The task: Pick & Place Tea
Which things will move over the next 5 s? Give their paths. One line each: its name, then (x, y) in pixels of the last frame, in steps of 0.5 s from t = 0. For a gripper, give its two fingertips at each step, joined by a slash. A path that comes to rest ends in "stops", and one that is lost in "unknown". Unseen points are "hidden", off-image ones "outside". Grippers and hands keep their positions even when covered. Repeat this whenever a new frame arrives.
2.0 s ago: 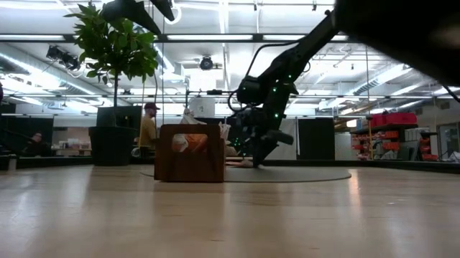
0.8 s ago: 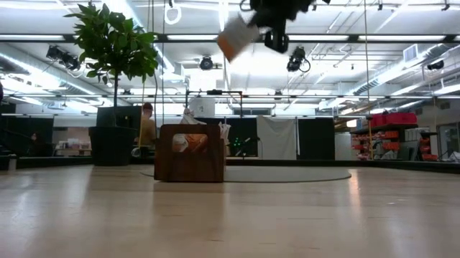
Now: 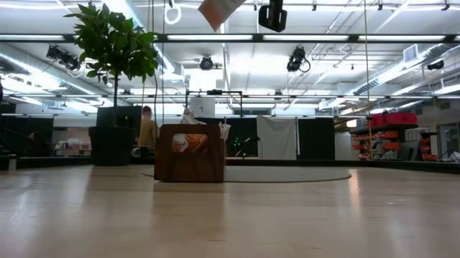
orange and white tea packet: (221, 7) (219, 4) (216, 1) (193, 7) (170, 33) (176, 66) (183, 100) (184, 99) (187, 105) (182, 110) (182, 115)
robot's left gripper: outside outside (210, 12)/(205, 2) outside outside outside outside stops
robot's right gripper: outside outside outside outside (176, 14)/(176, 14) (171, 58)/(171, 58) (186, 77)/(186, 77) (189, 79)/(189, 79) (193, 85)/(193, 85) (186, 96)/(186, 96) (185, 93)/(185, 93)

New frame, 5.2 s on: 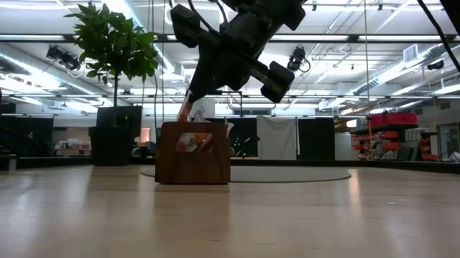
orange and white tea packet: (183, 117) (177, 124) (174, 130) (179, 132) stops
robot's right gripper: (189, 98)/(189, 98) (182, 101)/(182, 101) (172, 106)/(172, 106) (182, 115)/(183, 116) (169, 101)/(186, 115) (187, 70)/(203, 85) (240, 48)/(241, 49) (257, 51)/(257, 51) (280, 55)/(280, 55) (283, 46)/(283, 46) (282, 48)/(282, 48)

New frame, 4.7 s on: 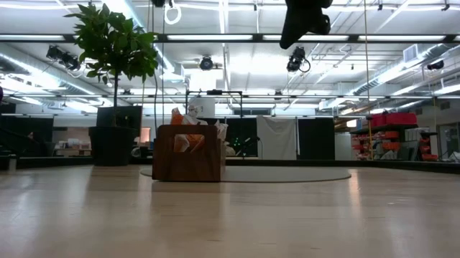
robot's left gripper: outside outside outside outside (111, 27)/(111, 26) (107, 71)/(107, 70) (111, 72)/(110, 70) (112, 68)/(111, 65) stops
robot's right gripper: (283, 46)/(283, 46) (282, 49)/(283, 50) (304, 59)/(304, 60) (304, 58)/(305, 59) (302, 54)/(303, 54) (306, 46)/(306, 46) (330, 54)/(330, 54) (323, 69)/(323, 69) (324, 73)/(324, 73) (326, 79)/(326, 79) (336, 73)/(336, 73)

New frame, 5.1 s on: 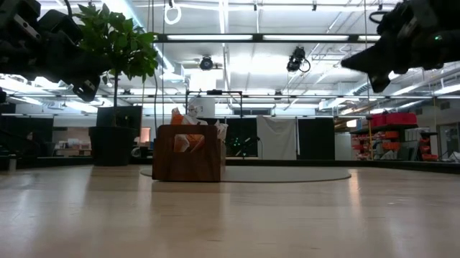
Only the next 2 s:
robot's right gripper: (340, 66)/(340, 66) (357, 48)/(357, 48) (367, 57)/(367, 57) (363, 61)/(362, 62) (364, 60)/(361, 63)

